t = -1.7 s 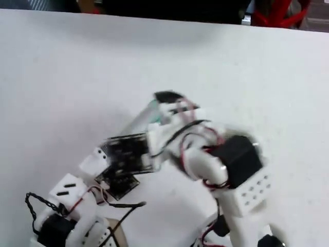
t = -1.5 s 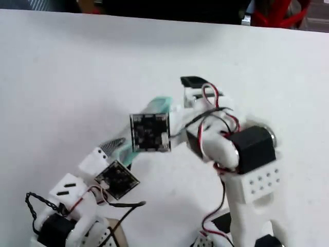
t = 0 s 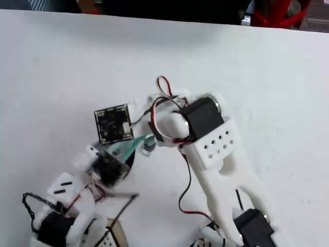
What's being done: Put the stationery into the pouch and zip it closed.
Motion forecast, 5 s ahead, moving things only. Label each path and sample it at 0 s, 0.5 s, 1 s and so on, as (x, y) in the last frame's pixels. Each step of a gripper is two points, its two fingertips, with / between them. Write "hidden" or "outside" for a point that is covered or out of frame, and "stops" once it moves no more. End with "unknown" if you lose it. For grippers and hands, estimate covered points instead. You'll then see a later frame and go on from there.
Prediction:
clear pouch with teal trim: (148, 131) (150, 124) (153, 117) (153, 118) (153, 118) (154, 117) (155, 116) (153, 117) (152, 118) (152, 120) (153, 122)
left gripper: (116, 135)/(136, 146) (106, 132)/(136, 145) (96, 128)/(136, 145) (113, 117)/(145, 135) (120, 111)/(148, 126) (123, 107)/(145, 115) (122, 103)/(138, 108) (117, 101)/(128, 105) (112, 99)/(118, 101) (96, 87)/(99, 88) (93, 96)/(111, 103)
right gripper: (148, 113)/(150, 105) (149, 113)/(151, 108) (150, 113)/(153, 110) (150, 114)/(153, 110) (150, 114)/(153, 111) (151, 112)/(154, 109) (150, 112)/(153, 108) (149, 114)/(152, 110) (148, 115)/(151, 112) (149, 118)/(152, 114) (151, 120)/(154, 116)

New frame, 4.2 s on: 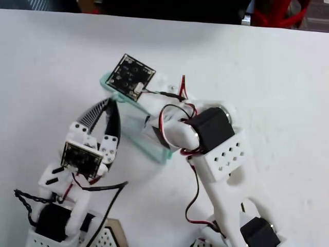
clear pouch with teal trim: (152, 119) (153, 121) (153, 123) (153, 123) (153, 123) (150, 124) (148, 125) (146, 125) (143, 125) (141, 122) (152, 111)
left gripper: (110, 98)/(114, 100) (86, 79)/(89, 80) (104, 116)/(137, 129) (114, 108)/(140, 117) (120, 106)/(132, 110) (108, 98)/(117, 103) (83, 84)/(91, 88) (62, 72)/(70, 75) (56, 70)/(64, 72) (52, 71)/(68, 72) (59, 90)/(98, 89)
right gripper: (147, 116)/(150, 112) (150, 120)/(153, 116) (151, 119)/(154, 116) (151, 120)/(154, 116) (150, 120)/(153, 116) (147, 121)/(150, 118) (144, 123)/(147, 119) (142, 123)/(145, 119) (142, 123)/(145, 119) (141, 121)/(145, 117) (151, 107)/(155, 104)

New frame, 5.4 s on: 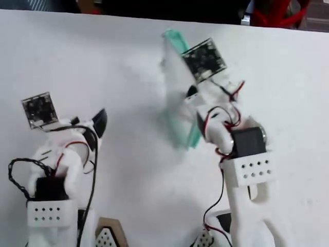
clear pouch with teal trim: (191, 93) (233, 86) (229, 77) (215, 80) (197, 105) (186, 112) (183, 117) (184, 122) (186, 128) (187, 132) (187, 132)
brown marker: hidden hidden hidden hidden (188, 105) (182, 106) (182, 108) (183, 113) (184, 120) (185, 123) (185, 123)
yellow pencil: hidden hidden hidden hidden (195, 105) (187, 107) (188, 109) (191, 116) (193, 124) (194, 128) (194, 128)
green and white glue stick: hidden hidden hidden hidden (213, 104) (208, 107) (208, 112) (210, 116) (211, 121) (211, 124) (211, 124)
pale pink pen: hidden hidden hidden hidden hidden hidden (204, 120) (205, 125) (207, 132) (208, 136) (208, 136)
left gripper: (78, 117)/(104, 108) (82, 117)/(108, 110) (89, 118)/(116, 113) (93, 118)/(120, 115) (93, 118)/(120, 115) (93, 118)/(120, 115) (93, 118)/(120, 115) (93, 118)/(119, 116) (93, 118)/(119, 116) (97, 119)/(119, 118) (109, 121)/(120, 122)
right gripper: (191, 86)/(195, 84) (228, 56)/(232, 55) (223, 51)/(227, 49) (205, 65)/(209, 64) (167, 108)/(170, 106) (146, 115)/(149, 112) (141, 115)/(145, 112) (157, 115)/(164, 110) (178, 114)/(188, 108) (200, 113)/(211, 106) (225, 109)/(232, 105)

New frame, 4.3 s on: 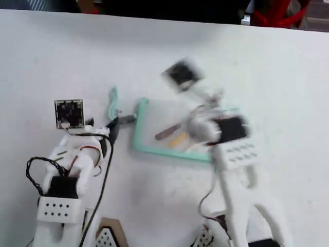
clear pouch with teal trim: (187, 132) (187, 132) (187, 132) (182, 133) (178, 134) stops
brown marker: (185, 123) (185, 123) (185, 123) (180, 126) (176, 128) stops
yellow pencil: (194, 128) (194, 128) (194, 128) (190, 129) (186, 130) stops
green and white glue stick: (211, 124) (211, 124) (211, 124) (206, 122) (201, 120) stops
pale pink pen: (208, 136) (208, 136) (208, 136) (204, 134) (200, 132) stops
left gripper: (93, 118)/(118, 116) (104, 120)/(120, 121) (115, 122)/(121, 125) (113, 117)/(118, 119) (111, 111)/(116, 113) (54, 103)/(58, 104) (32, 110)/(35, 110) (33, 126)/(37, 126) (40, 138)/(43, 138) (69, 135)/(72, 135) (89, 138)/(92, 139)
right gripper: (190, 114)/(202, 106) (215, 110)/(224, 105) (241, 107)/(245, 105) (239, 92)/(244, 91) (238, 78)/(243, 76) (247, 80)/(251, 79) (254, 105)/(258, 105) (259, 147)/(264, 146) (260, 173)/(266, 173) (246, 141)/(251, 141) (234, 129)/(238, 129)

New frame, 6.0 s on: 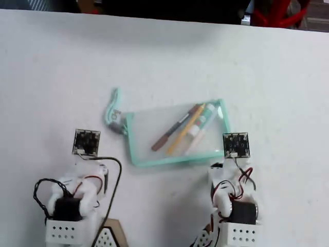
right gripper: (213, 164)/(217, 163) (209, 167)/(214, 165) (206, 170)/(210, 168) stops

